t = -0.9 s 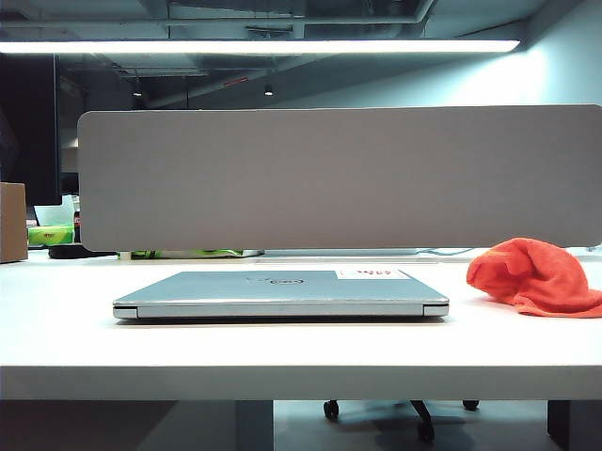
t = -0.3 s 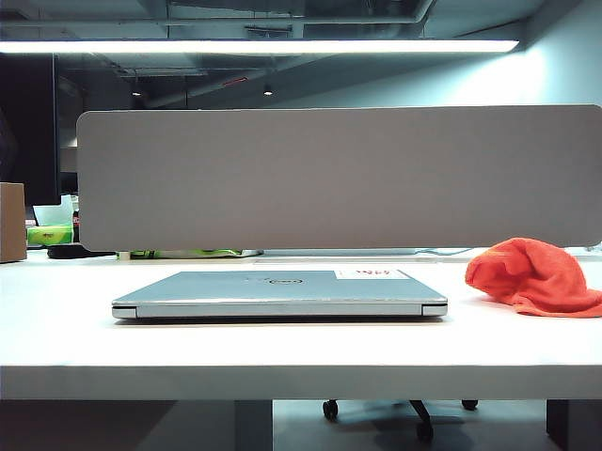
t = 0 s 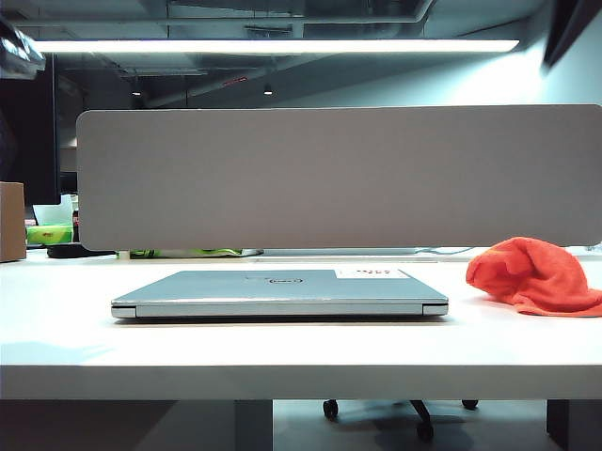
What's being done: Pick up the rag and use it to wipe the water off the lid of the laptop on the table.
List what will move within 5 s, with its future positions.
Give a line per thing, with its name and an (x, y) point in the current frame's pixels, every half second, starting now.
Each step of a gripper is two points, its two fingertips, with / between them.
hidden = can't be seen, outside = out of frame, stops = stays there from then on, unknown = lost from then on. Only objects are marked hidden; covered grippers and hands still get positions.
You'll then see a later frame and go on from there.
orange-red rag: (533, 280) (533, 280) (531, 279) (290, 123) (234, 251) (329, 233) (494, 165) (530, 273) (531, 281) stops
robot's left gripper: (50, 75)/(54, 70) (61, 88)/(64, 83) (72, 71)/(75, 65) (72, 72)/(75, 65) (72, 71)/(75, 65) (72, 71)/(75, 65) (72, 71)/(75, 65) (68, 78)/(72, 72) outside outside outside
robot's right gripper: (545, 75)/outside (492, 248)/(556, 258) (516, 266)/(520, 266) (307, 89)/(310, 90) (227, 235)/(230, 236) (330, 259)/(333, 258) (490, 117)/(494, 116) (502, 45)/(502, 45) outside outside outside

